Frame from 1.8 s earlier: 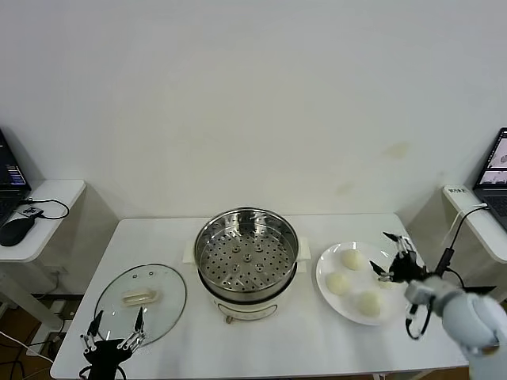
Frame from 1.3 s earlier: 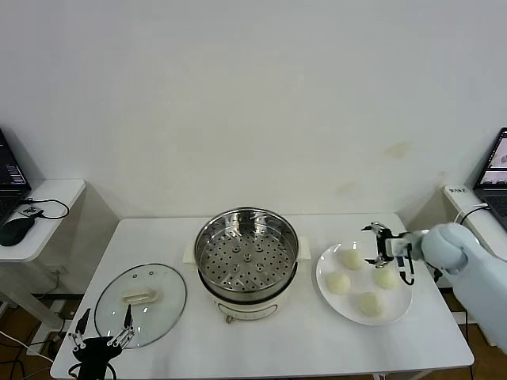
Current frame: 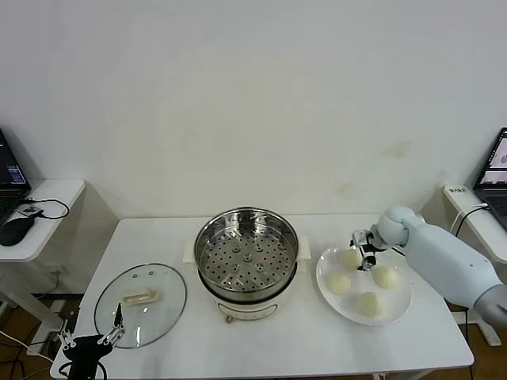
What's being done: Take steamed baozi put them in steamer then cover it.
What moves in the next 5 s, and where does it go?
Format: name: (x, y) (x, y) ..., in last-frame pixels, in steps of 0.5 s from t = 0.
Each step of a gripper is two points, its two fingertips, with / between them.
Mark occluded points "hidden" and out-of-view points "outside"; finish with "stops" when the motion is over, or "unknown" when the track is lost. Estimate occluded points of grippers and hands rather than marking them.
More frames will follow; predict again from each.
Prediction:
white baozi: (353, 259) (353, 251) (348, 236) (302, 204) (255, 215) (246, 228) (245, 232) stops
left gripper: (78, 308)/(120, 302) (78, 308)/(119, 302) (77, 307)/(119, 301) (72, 300)/(116, 294) (66, 298)/(110, 293) (63, 299)/(108, 294) stops
right gripper: (357, 269)/(349, 245) (357, 260)/(351, 238) (351, 246)/(345, 226) (306, 214)/(297, 193) (264, 223)/(248, 204) (257, 232)/(237, 217) (266, 227)/(241, 209) (289, 224)/(262, 200) (342, 246)/(323, 213) (354, 279)/(340, 248) (353, 295)/(342, 265)

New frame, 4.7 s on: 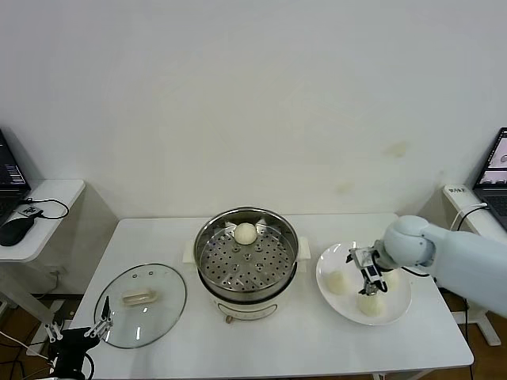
white baozi: (338, 283) (338, 283) (340, 280) (347, 265) (321, 231) (268, 234) (229, 245) (221, 251) stops
left gripper: (63, 300)/(108, 295) (63, 300)/(107, 296) (63, 301)/(107, 296) (63, 299)/(107, 294) (63, 295)/(108, 289) (61, 292)/(105, 287) (58, 290)/(102, 285) (58, 290)/(101, 285) (59, 291)/(103, 286) (64, 294)/(108, 290) (69, 298)/(113, 293)
right gripper: (359, 293)/(346, 261) (348, 295)/(338, 266) (342, 292)/(335, 267) (349, 276)/(344, 255) (320, 243)/(316, 219) (269, 245)/(266, 223) (231, 256)/(228, 235) (226, 258)/(221, 234) (257, 261)/(248, 232) (320, 283)/(308, 252) (383, 306)/(368, 272)

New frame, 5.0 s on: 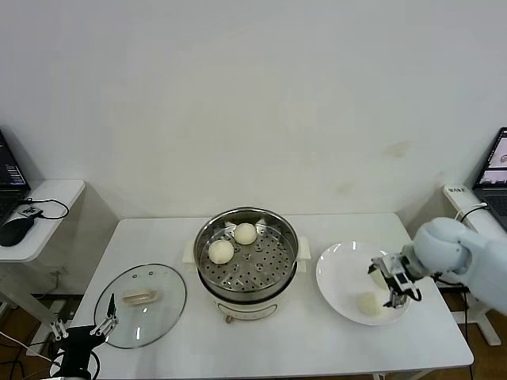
white baozi: (370, 303) (370, 303) (370, 303) (372, 298) (358, 251) (303, 243) (249, 250) (241, 272) stops
left gripper: (69, 298)/(113, 293) (67, 298)/(112, 293) (66, 298)/(110, 294) (67, 297)/(111, 292) (69, 294)/(113, 289) (66, 292)/(110, 287) (63, 291)/(106, 287) (63, 291)/(106, 287) (62, 290)/(105, 285) (63, 287)/(106, 283) (72, 287)/(113, 283)
right gripper: (383, 306)/(368, 272) (381, 310)/(369, 281) (378, 314)/(369, 289) (377, 309)/(370, 288) (361, 261)/(357, 240) (310, 251)/(300, 230) (261, 255)/(244, 237) (254, 272)/(231, 260) (260, 271)/(229, 253) (299, 238)/(273, 210) (362, 254)/(346, 223)

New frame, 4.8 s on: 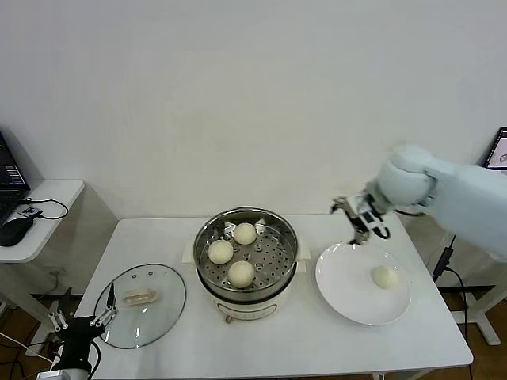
white baozi: (386, 277) (386, 277) (386, 277) (386, 277) (386, 277) (388, 271) (370, 261) (328, 252) (287, 244) (267, 245) (270, 252)
right gripper: (349, 243)/(331, 211) (387, 277)/(376, 245) (403, 293)/(395, 262) (397, 293)/(392, 265) (391, 289)/(387, 265) (390, 281)/(387, 261) (372, 272)/(370, 251) (331, 263)/(328, 242) (290, 255)/(287, 233) (271, 256)/(267, 234) (274, 261)/(270, 236)

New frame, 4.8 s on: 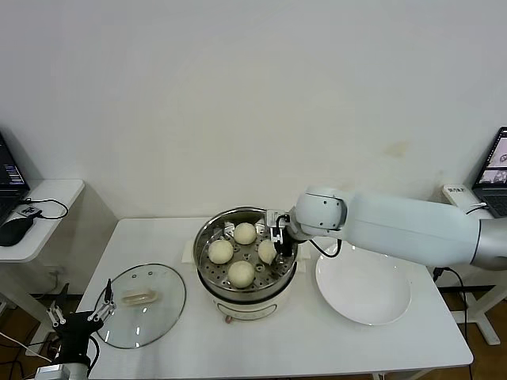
glass lid with cream handle: (140, 306) (140, 306) (140, 306) (140, 306) (140, 306) (140, 306) (140, 306) (138, 304) (136, 302) (120, 293) (99, 259)
left gripper: (68, 283)/(109, 278) (68, 283)/(110, 278) (69, 284)/(111, 279) (63, 279)/(103, 285) (95, 291)/(113, 308) (114, 286)/(125, 306) (128, 275)/(135, 296) (129, 274)/(134, 289) (130, 272)/(133, 283) (113, 264)/(114, 272) (91, 226)/(93, 235)
right gripper: (273, 262)/(270, 240) (275, 259)/(271, 232) (286, 241)/(284, 203) (295, 205)/(319, 176) (372, 229)/(411, 215) (407, 248)/(450, 241) (426, 262)/(472, 260) (423, 264)/(468, 261) (420, 265)/(464, 263) (413, 267)/(456, 263) (397, 273)/(440, 271)

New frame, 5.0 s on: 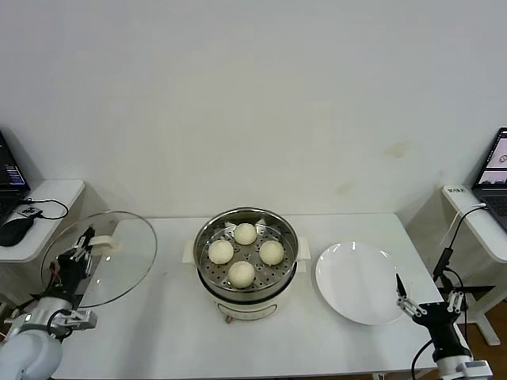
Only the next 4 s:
glass lid with cream handle: (99, 259) (153, 251) (204, 245) (232, 245) (242, 247) (246, 249) stops
left gripper: (91, 226)/(93, 235) (148, 217)/(150, 226) (201, 211)/(202, 220) (230, 211)/(230, 219) (241, 214)/(240, 222) (245, 216)/(244, 225) (240, 213)/(241, 230) (222, 213)/(231, 238) (157, 245)/(188, 263)
right gripper: (397, 273)/(440, 271) (383, 280)/(423, 275) (371, 287)/(408, 281) (365, 292)/(401, 286) (361, 294)/(397, 288) (357, 296)/(393, 290) (354, 297)/(390, 291) (351, 298)/(386, 292) (347, 302)/(381, 295)

